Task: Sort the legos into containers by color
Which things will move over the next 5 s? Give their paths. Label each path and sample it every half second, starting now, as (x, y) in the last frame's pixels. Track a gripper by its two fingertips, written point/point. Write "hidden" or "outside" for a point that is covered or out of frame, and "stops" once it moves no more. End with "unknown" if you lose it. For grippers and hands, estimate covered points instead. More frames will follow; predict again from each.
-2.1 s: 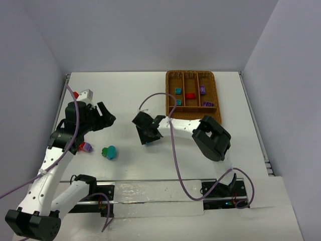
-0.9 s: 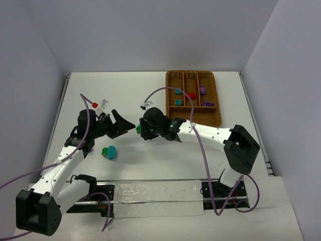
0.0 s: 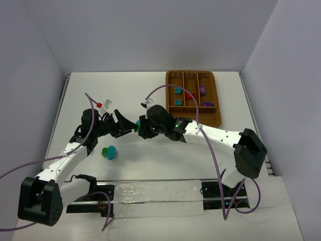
teal stepped lego brick: (139, 125) (139, 125) (139, 125) (147, 123) (164, 99) hidden (173, 102) (173, 102) hidden (173, 102) (173, 102)
green square lego brick: (137, 129) (136, 130) (136, 130) (134, 131) (127, 125) (127, 122) (137, 122) (167, 113) (183, 115) (189, 114) (191, 114)
robot's left gripper: (131, 130)/(137, 125) (133, 129)/(138, 125) (136, 128)/(138, 126) (134, 128)/(136, 127) (126, 123)/(128, 121) (124, 120)/(127, 118) (132, 122)/(135, 120) (160, 114)/(164, 113) (178, 111)/(185, 110) (164, 106)/(179, 105) (100, 126)/(115, 118)
robot's right gripper: (139, 134)/(143, 132) (139, 135)/(142, 133) (139, 135)/(142, 133) (145, 132)/(149, 131) (161, 107)/(165, 108) (172, 97)/(176, 98) (168, 91)/(181, 94) (197, 95)/(212, 101) (209, 110)/(223, 118) (207, 111)/(221, 119) (155, 126)/(170, 125)

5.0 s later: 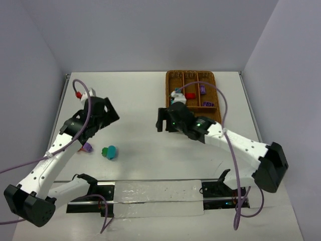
teal oval lego brick: (111, 152) (111, 152) (111, 152) (111, 152) (112, 152) (118, 136) (128, 121) (130, 117) (130, 117) (130, 118) (140, 119)
green rectangular lego brick: (105, 152) (105, 152) (105, 152) (105, 152) (105, 152) hidden (128, 111) stops
robot's left gripper: (101, 122)/(116, 114) (96, 149)/(109, 138) (100, 156)/(107, 142) (104, 154)/(107, 144) (104, 156)/(107, 148) (108, 146)/(111, 141) (123, 115)/(127, 111) stops
robot's right gripper: (157, 124)/(173, 124) (137, 138)/(152, 133) (138, 139)/(153, 134) (139, 140)/(154, 135) (139, 140)/(154, 135) (140, 140)/(155, 135) (139, 130)/(152, 125) (130, 128)/(142, 123) (126, 122)/(134, 119) (127, 122)/(132, 120) (134, 130)/(139, 128)

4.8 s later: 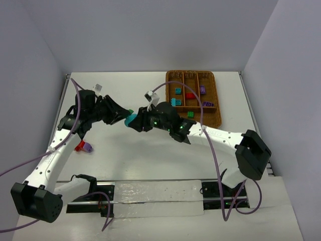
teal oval lego brick: (131, 120) (153, 116) (167, 98) (174, 84) stops
green rectangular lego brick: (129, 112) (126, 113) (132, 118) (139, 122) (149, 115) (180, 115) (186, 118) stops
purple rounded lego with orange print: (87, 148) (87, 148) (87, 148) (87, 148) (87, 148) (87, 148) hidden (87, 148) (87, 148) (87, 147) (98, 138)
robot's left gripper: (125, 115)/(129, 112) (123, 116)/(126, 112) (134, 125)/(138, 122) (136, 124)/(140, 121) (143, 118)/(148, 115) (179, 115)/(184, 114) (176, 117)/(191, 114) (120, 112)/(135, 105) (73, 148)/(81, 134) (80, 154)/(89, 141) (87, 147)/(90, 143)
robot's right gripper: (129, 124)/(134, 122) (148, 123)/(154, 122) (174, 91)/(180, 93) (171, 82)/(181, 86) (177, 82)/(190, 87) (209, 100)/(224, 107) (212, 106)/(227, 113) (205, 110)/(219, 116) (197, 109)/(211, 115) stops

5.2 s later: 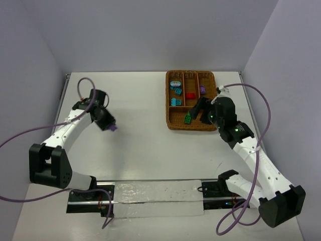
red rectangular lego brick: hidden (148, 120) (151, 120) (154, 119) (156, 118) (156, 118) (167, 106) (183, 89) hidden hidden (187, 83)
red flower lego piece: hidden hidden (152, 125) (153, 125) (155, 125) (155, 125) (155, 125) (151, 125) (147, 123) (145, 123) (150, 127)
purple rounded lego with orange print: (112, 127) (138, 130) (148, 131) (151, 131) (153, 131) (153, 131) (153, 131) (150, 131) (146, 129) (145, 129) (149, 133)
robot's left gripper: (108, 128)/(112, 124) (140, 124)/(145, 122) (142, 132)/(147, 133) (152, 126)/(155, 129) (152, 127)/(156, 129) (152, 127)/(156, 129) (152, 127)/(156, 129) (149, 127)/(153, 129) (144, 126)/(149, 126) (141, 125)/(146, 125) (145, 128)/(150, 129)
robot's right gripper: (190, 111)/(203, 114) (174, 117)/(189, 118) (175, 119)/(189, 121) (166, 111)/(180, 114) (156, 115)/(170, 117) (154, 117)/(160, 117) (170, 102)/(175, 104) (182, 88)/(188, 91) (188, 79)/(193, 81) (189, 75)/(200, 79) (176, 90)/(187, 92)

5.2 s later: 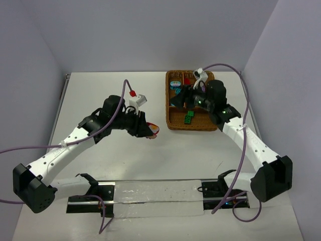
purple rounded lego with orange print: (150, 135) (153, 140) (153, 141) (152, 141) (152, 141) (151, 139) (150, 135) (152, 133) stops
robot's left gripper: (149, 131)/(153, 133) (153, 135)/(154, 138) (153, 135)/(154, 139) (153, 135)/(154, 139) (152, 135)/(154, 139) (150, 130)/(155, 141) (145, 125)/(150, 134) (144, 126)/(146, 135) (146, 124)/(147, 131) (148, 125)/(148, 130) (148, 126)/(148, 129)
robot's right gripper: (169, 100)/(178, 99) (165, 129)/(167, 121) (165, 139)/(163, 128) (157, 138)/(154, 129) (155, 135)/(154, 131) (154, 133)/(153, 129) (155, 129)/(155, 126) (157, 127)/(157, 123) stops

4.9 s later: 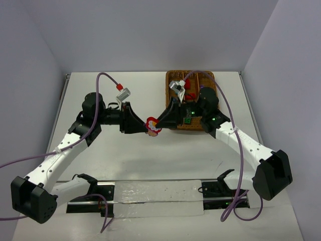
red flower lego piece: (153, 125) (153, 120) (161, 104) (186, 89) (192, 87) (193, 82) (193, 80) (193, 80) (193, 80) hidden hidden
purple rounded lego with orange print: (151, 132) (151, 132) (149, 132) (146, 129) (146, 127) (162, 121) (177, 113) (193, 97) (202, 93) (204, 90) (205, 87)
robot's left gripper: (148, 126)/(148, 129) (147, 128)/(148, 130) (145, 128)/(146, 130) (140, 124)/(143, 125) (140, 124)/(143, 124) (155, 118)/(158, 119) (173, 112)/(178, 112) (191, 95)/(195, 94) (199, 92)/(202, 91) (200, 91)/(203, 89) (202, 81)/(205, 79)
robot's right gripper: (155, 125)/(155, 122) (154, 118)/(154, 116) (159, 94)/(162, 95) (187, 91)/(192, 93) (187, 81)/(199, 86) (193, 83)/(206, 89) (206, 94)/(221, 101) (217, 97)/(231, 106) (222, 102)/(236, 112) (218, 105)/(231, 114) (219, 105)/(232, 114)

